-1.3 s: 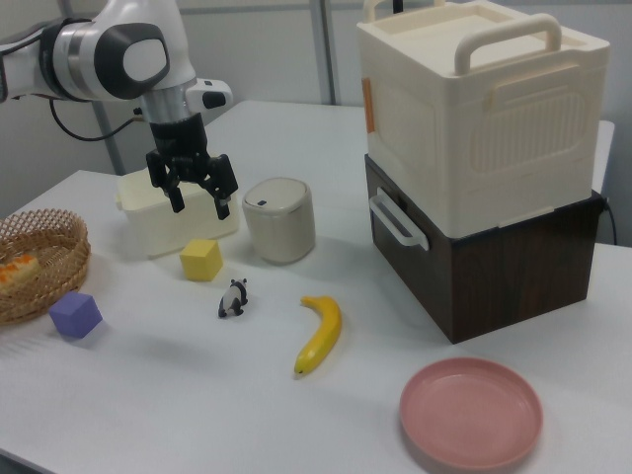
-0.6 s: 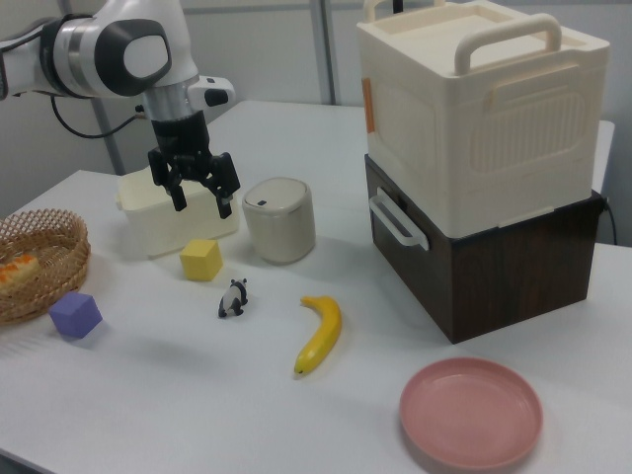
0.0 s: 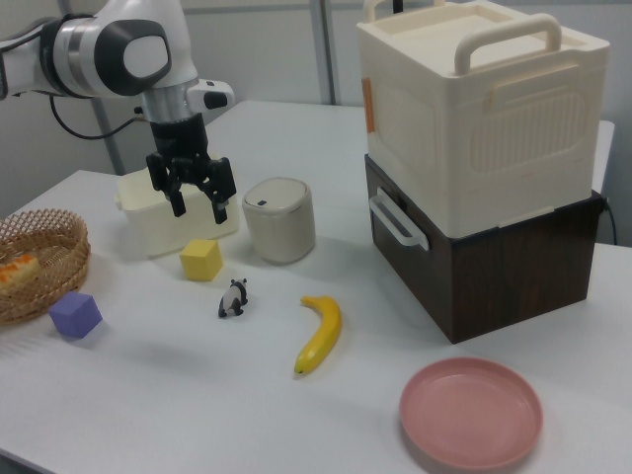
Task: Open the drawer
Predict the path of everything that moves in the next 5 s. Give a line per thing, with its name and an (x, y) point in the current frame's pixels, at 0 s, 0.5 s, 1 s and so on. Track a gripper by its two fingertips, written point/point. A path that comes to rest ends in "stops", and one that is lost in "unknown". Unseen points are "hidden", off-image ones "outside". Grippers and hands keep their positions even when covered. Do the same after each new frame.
wooden drawer with white handle: (458, 209) (458, 209) (458, 209) (458, 209) (458, 209) (458, 209) (458, 209) (458, 209) (456, 210) (451, 212) (434, 217)
gripper: (222, 221)/(184, 215) (208, 226)/(199, 224) (205, 225)/(205, 225) (234, 220)/(233, 219) (274, 215)/(273, 214) (316, 206)/(315, 206) (374, 203)/(372, 201) (397, 216)/(395, 215) (397, 216)/(395, 215) (389, 222)/(388, 221) (369, 229)/(368, 228)

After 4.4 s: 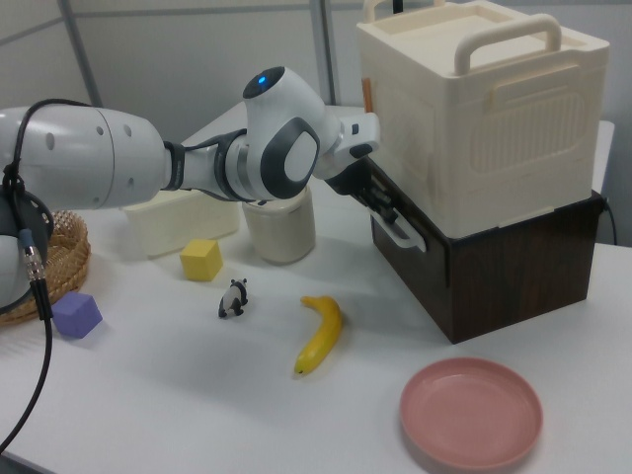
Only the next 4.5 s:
wooden drawer with white handle: (455, 210) (438, 215) (420, 221) (399, 227) (392, 227) stops
gripper: (394, 220)/(393, 220) (372, 228)/(371, 227) (355, 234)/(354, 234) (330, 240)/(329, 240) (328, 232)/(323, 230) (327, 229)/(322, 227) (327, 228)/(322, 225) (323, 234)/(322, 233) (325, 226)/(324, 226) (276, 224)/(271, 222)

